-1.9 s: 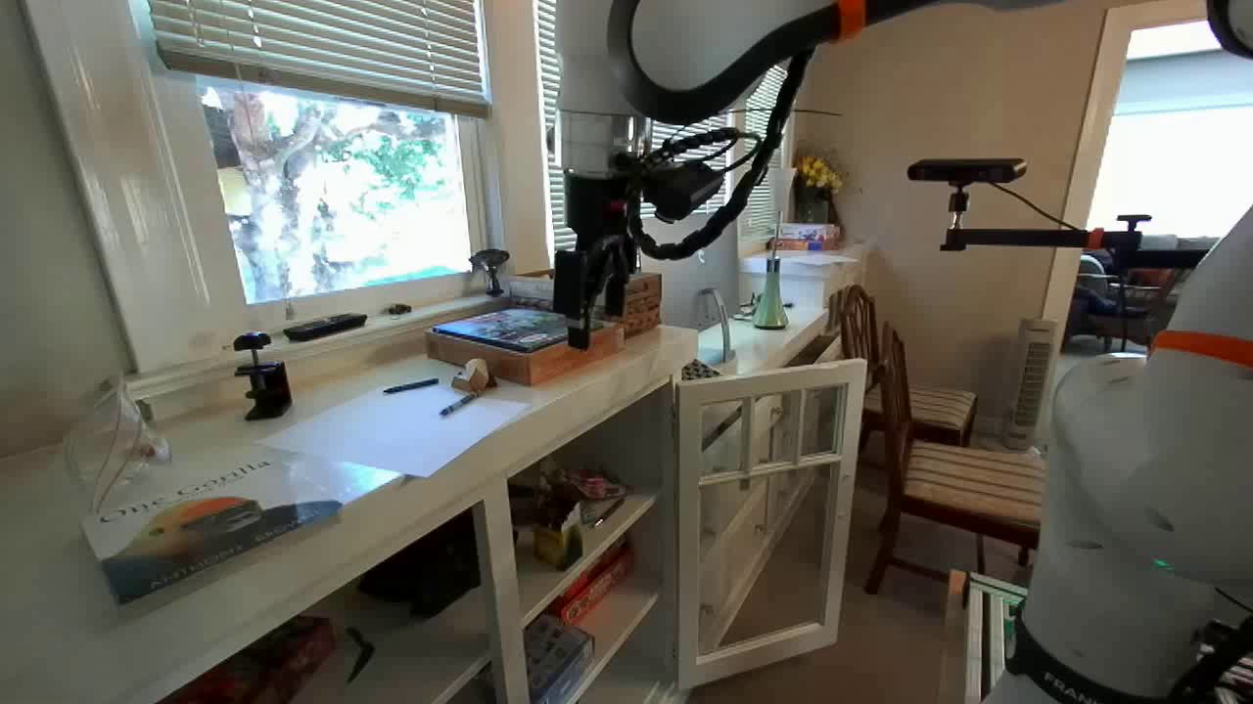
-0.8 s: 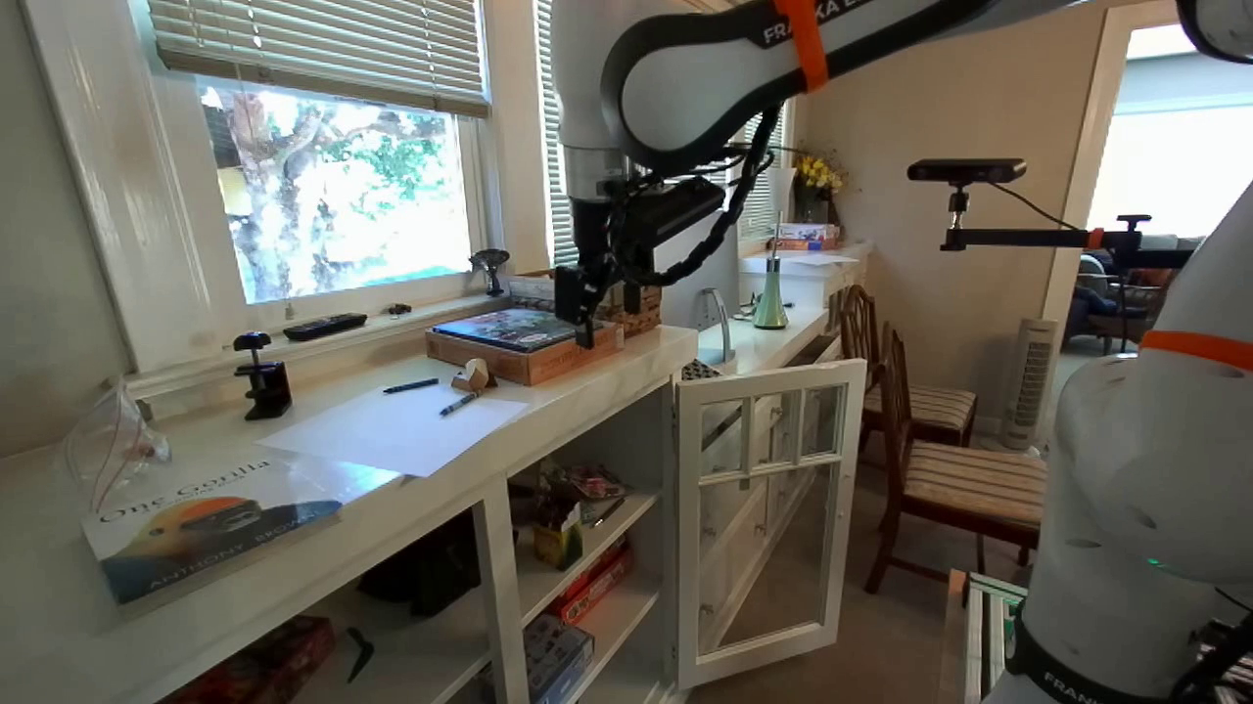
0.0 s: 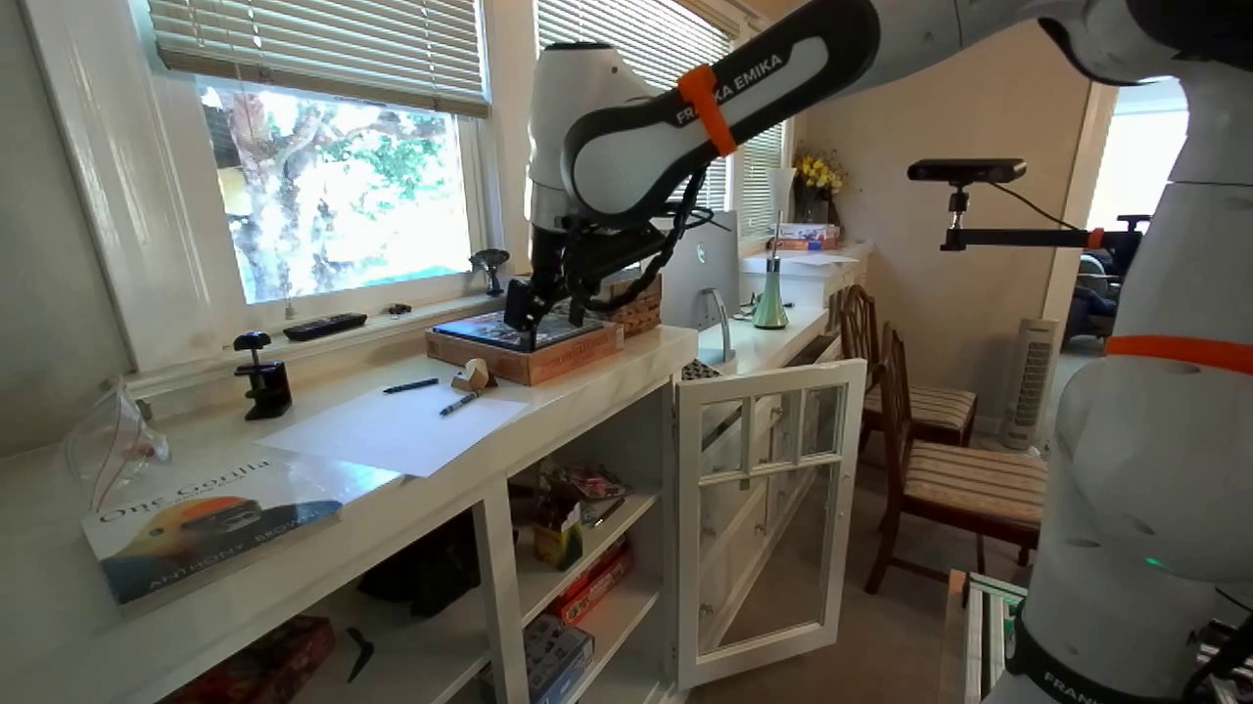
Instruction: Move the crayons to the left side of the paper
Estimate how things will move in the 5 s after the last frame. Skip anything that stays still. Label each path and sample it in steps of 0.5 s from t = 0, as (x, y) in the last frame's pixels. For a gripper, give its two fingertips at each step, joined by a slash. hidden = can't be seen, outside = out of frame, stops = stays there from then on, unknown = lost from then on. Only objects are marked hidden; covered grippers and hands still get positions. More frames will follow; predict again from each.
gripper: (574, 325)/(531, 350) (562, 338)/(515, 359) (549, 354)/(494, 369) (523, 363)/(467, 374) (506, 371)/(448, 383) (499, 379)/(441, 390) (483, 394)/(451, 401) (464, 397)/(463, 397) (475, 389)/(452, 393) (498, 385)/(443, 391) (496, 394)/(458, 398)

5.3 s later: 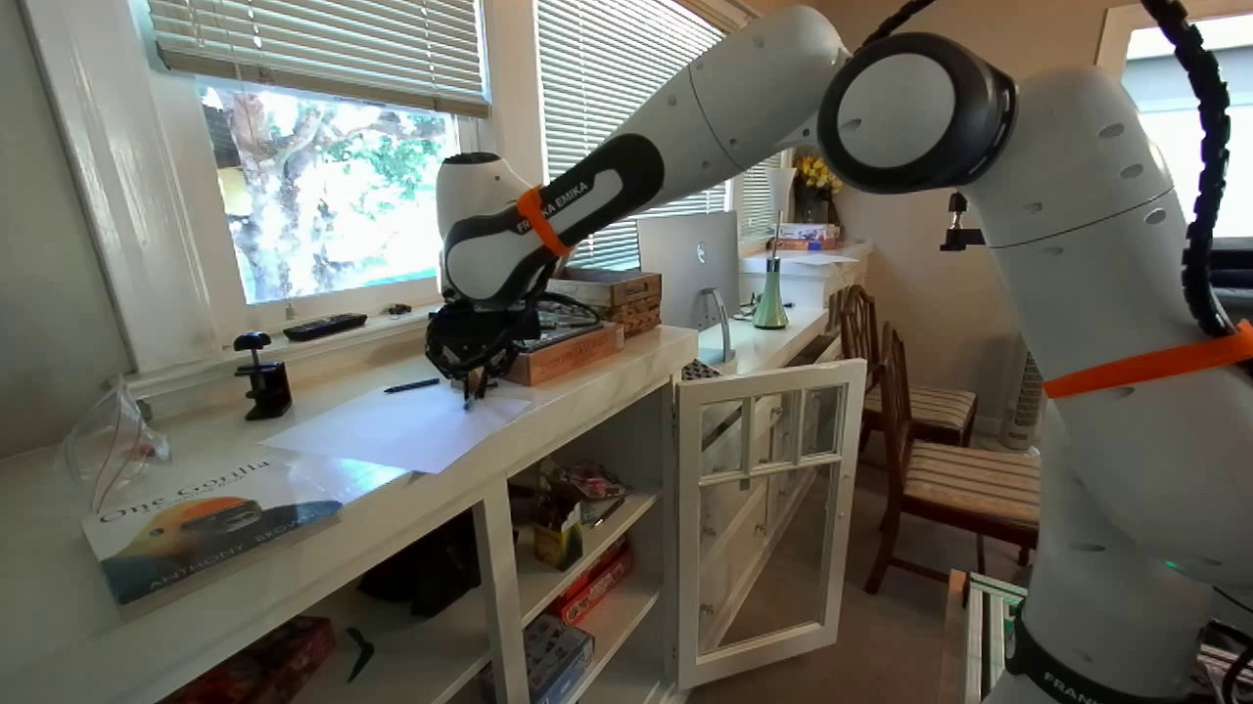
blue-green crayon: (470, 401) (469, 395) (463, 390) (438, 393) (411, 408) (399, 420) (389, 430) (380, 440) stops
gripper: (483, 395)/(468, 396) (478, 394)/(471, 395) (470, 389)/(464, 390) (444, 389)/(437, 390) (415, 406)/(408, 408) (380, 413)/(373, 415) (380, 426)/(373, 429) (398, 417)/(358, 434) (429, 386)/(370, 405) (457, 365)/(410, 387) (458, 346)/(423, 370)

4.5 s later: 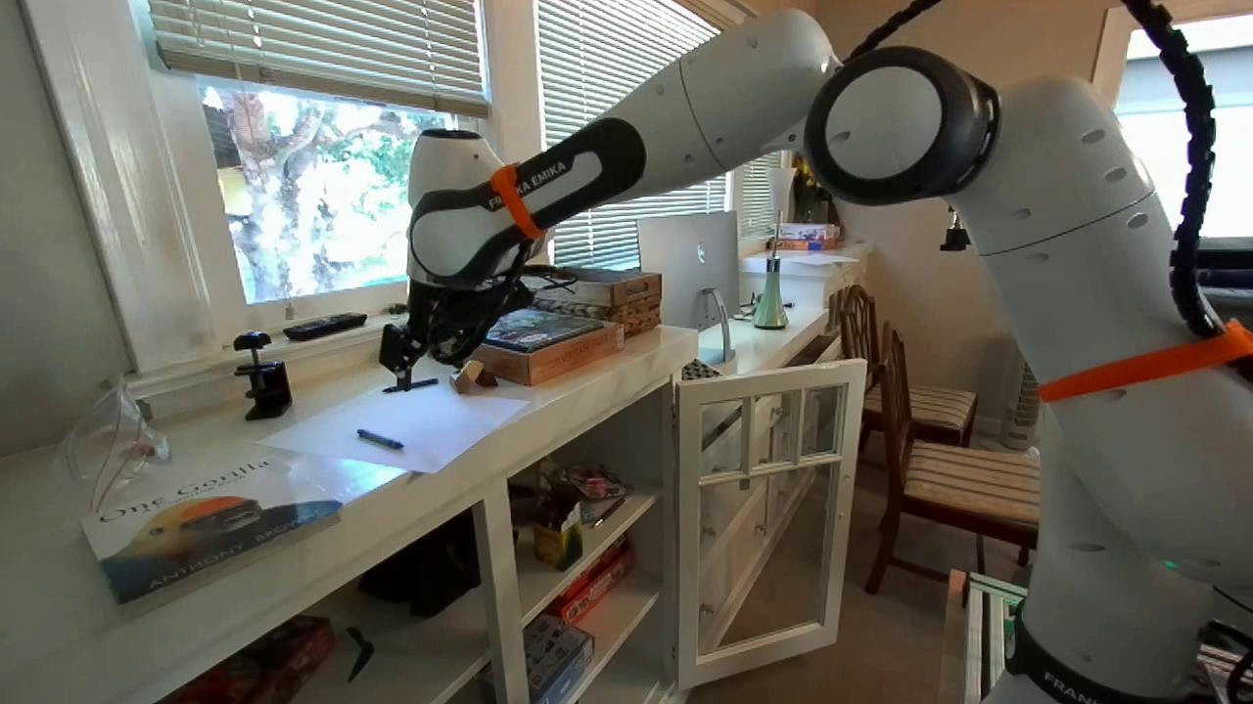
gripper: (455, 367)/(407, 388) (459, 347)/(424, 371) (440, 349)/(412, 376) (434, 358)/(412, 385) (422, 365)/(405, 392) (418, 366)/(403, 393) (412, 379)/(404, 394) (410, 386)/(410, 387) (409, 387)/(409, 387) (411, 372)/(403, 389) (416, 370)/(403, 397)

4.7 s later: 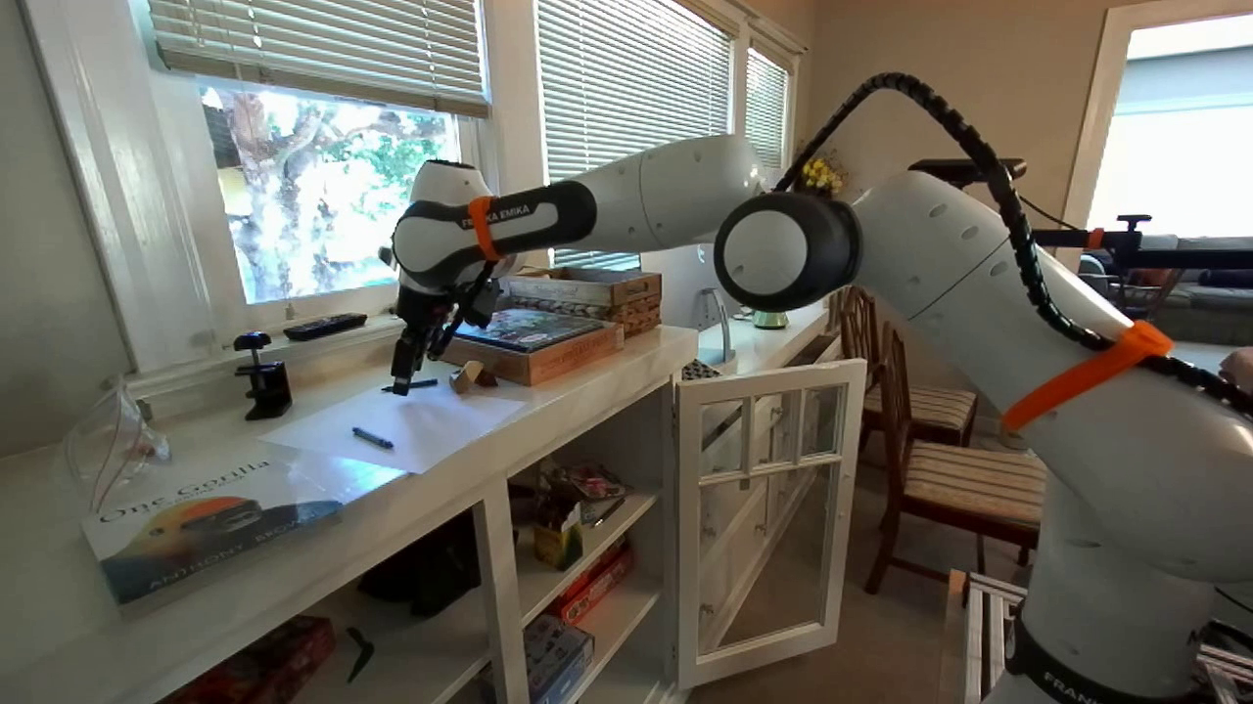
dark crayon: (409, 385) (414, 383) (419, 381) (423, 379) (423, 379) (422, 379) (420, 379) (415, 376) (410, 375) (404, 367) (388, 370)
gripper: (414, 371)/(403, 393) (416, 375)/(404, 399) (413, 385)/(409, 394) (412, 384)/(410, 389) (422, 366)/(411, 384) (428, 371)/(414, 386) (427, 377)/(421, 382) (424, 376)/(421, 378) (416, 373)/(412, 376) (413, 364)/(409, 366) (396, 366)/(391, 368)

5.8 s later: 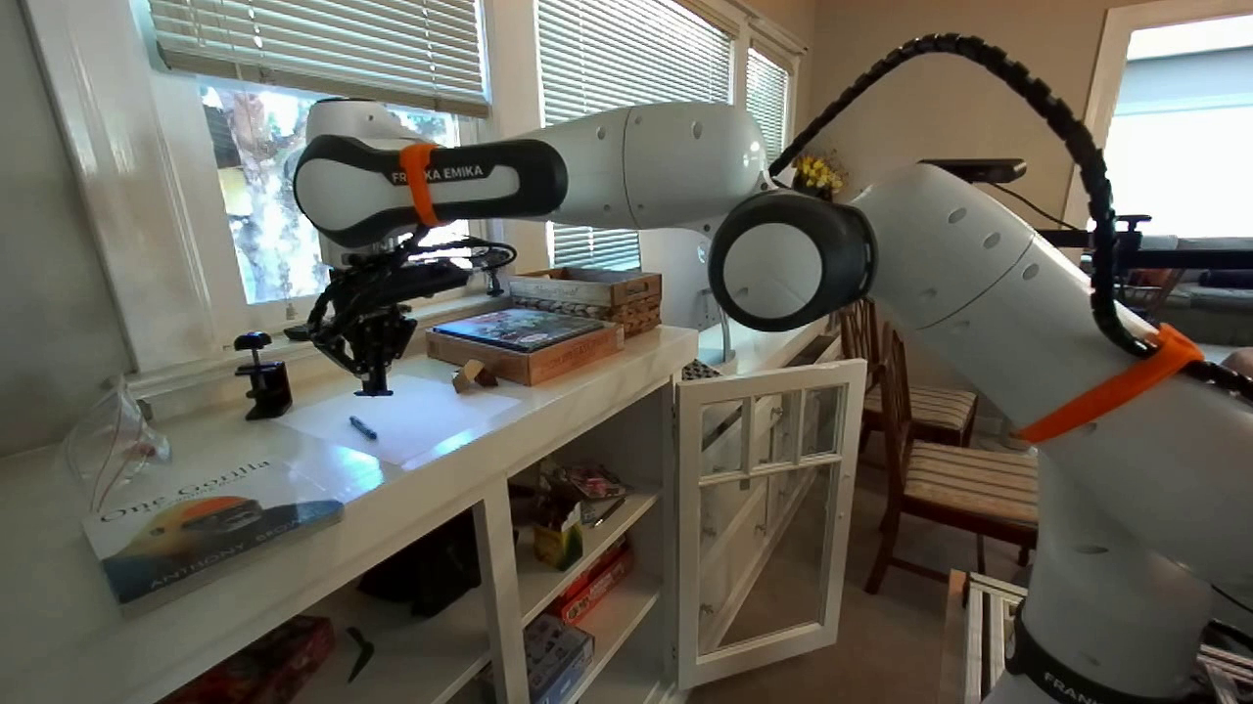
dark crayon: (374, 393) (382, 408) (382, 417) stops
gripper: (381, 390)/(375, 392) (389, 403)/(384, 405) (387, 416)/(382, 419) (385, 419)/(379, 421) (399, 417)/(372, 429) (407, 414)/(371, 429) (408, 405)/(369, 420) (422, 390)/(370, 409) (458, 374)/(397, 397) (497, 361)/(435, 383) (539, 357)/(479, 377)

